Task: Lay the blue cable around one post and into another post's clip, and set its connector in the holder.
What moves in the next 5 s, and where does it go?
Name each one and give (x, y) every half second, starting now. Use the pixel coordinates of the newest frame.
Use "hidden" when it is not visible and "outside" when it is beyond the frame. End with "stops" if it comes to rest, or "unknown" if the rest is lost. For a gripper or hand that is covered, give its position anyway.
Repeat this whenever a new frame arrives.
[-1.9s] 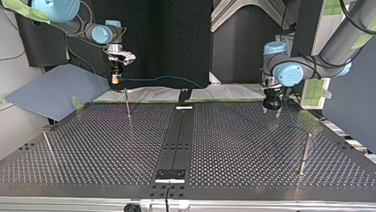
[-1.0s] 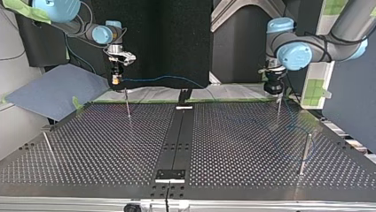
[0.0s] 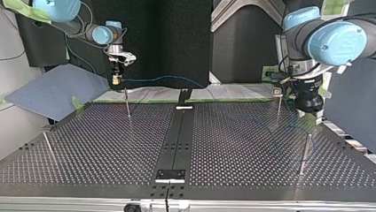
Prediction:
robot's left gripper: (309, 118) (344, 126) (341, 136) (335, 141) (308, 119) (310, 114) (315, 116) (327, 114) stops

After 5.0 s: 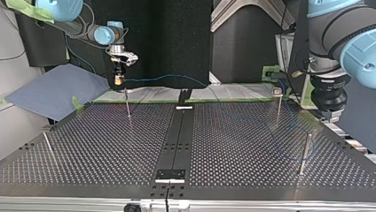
robot's left gripper: (327, 113) (310, 107) (271, 96) (246, 84) (221, 92) (194, 100) (174, 83) (163, 73) (171, 85) (185, 86) (183, 78)

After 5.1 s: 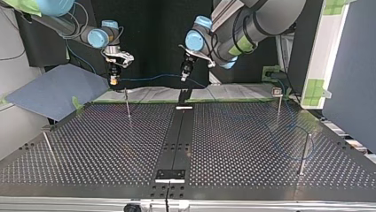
robot's left gripper: (183, 77) (184, 73) (192, 65) (199, 51) (193, 60) (188, 66) (182, 74) (182, 77) (184, 77) (187, 79) (185, 80)

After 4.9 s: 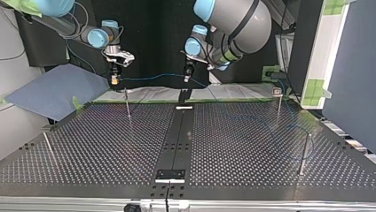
blue cable: (233, 116) (233, 116) (233, 115) (231, 115) (227, 114) (224, 114) (223, 114) stops
robot's left gripper: (186, 80) (184, 80) (183, 79) (179, 79) (163, 77) (160, 78) (160, 80) (158, 81) (155, 82) (153, 83) (152, 85)
robot's right gripper: (117, 80) (115, 80) (115, 80) (114, 81) (104, 80) (89, 81) (85, 84) (84, 86) (84, 87) (82, 89) (81, 91)

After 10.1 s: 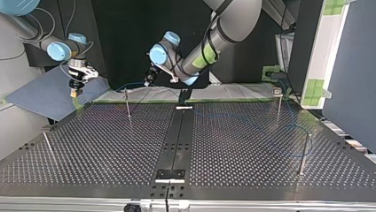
blue cable: (217, 113) (217, 114) (217, 114) (217, 114) (216, 113) (218, 114) (218, 115) (219, 115) (219, 116) (220, 119) (220, 121)
robot's left gripper: (146, 85) (146, 88) (150, 89) (149, 86) (147, 86) (150, 86) (154, 90) (154, 89) (154, 89) (156, 97) (158, 100)

